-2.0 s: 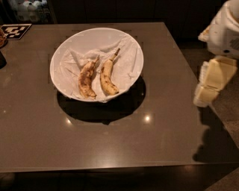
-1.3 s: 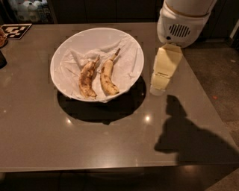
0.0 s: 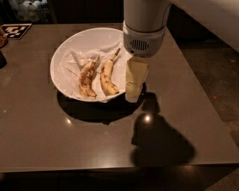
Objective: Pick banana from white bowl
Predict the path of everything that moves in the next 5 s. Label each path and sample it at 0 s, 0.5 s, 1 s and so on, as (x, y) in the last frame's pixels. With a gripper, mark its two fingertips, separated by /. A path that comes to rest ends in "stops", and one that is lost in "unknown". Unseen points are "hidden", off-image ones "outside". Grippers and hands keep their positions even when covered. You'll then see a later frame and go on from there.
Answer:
robot gripper with cream fingers: (131, 101)/(135, 38) (128, 98)/(135, 38) (115, 91)/(131, 38) (114, 90)/(130, 39) (113, 92)/(130, 43) (113, 94)/(130, 47) (111, 95)/(132, 49) (102, 92)/(128, 47) (96, 94)/(125, 49) (92, 96)/(125, 54) (84, 97)/(127, 60)

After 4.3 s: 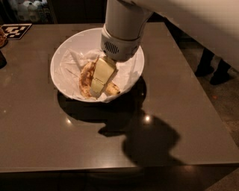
robot gripper with cream fingers: (94, 96)/(125, 52) (87, 97)/(126, 58) (82, 95)/(126, 60) (80, 92)/(126, 59) (77, 89)/(125, 59) (79, 86)/(125, 63) (88, 84)/(119, 69) (90, 83)/(117, 71) (90, 83)/(116, 71) (91, 85)/(115, 73) (92, 85)/(115, 75)

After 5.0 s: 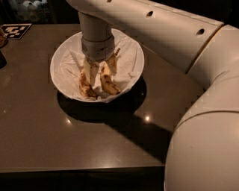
yellow spotted banana: (109, 74) (109, 74) (109, 74) (109, 75) (108, 76) (108, 72) (109, 66) (111, 56) (110, 50) (111, 47) (118, 48)
robot gripper with cream fingers: (92, 85)/(115, 75) (95, 87)/(116, 77) (99, 89)/(116, 79) (99, 89)/(115, 80) (96, 88)/(111, 79) (96, 83)/(110, 75) (97, 75)/(111, 67) (99, 65)/(112, 57) (97, 57)/(111, 50) (98, 54)/(112, 47) (106, 54)/(120, 47)

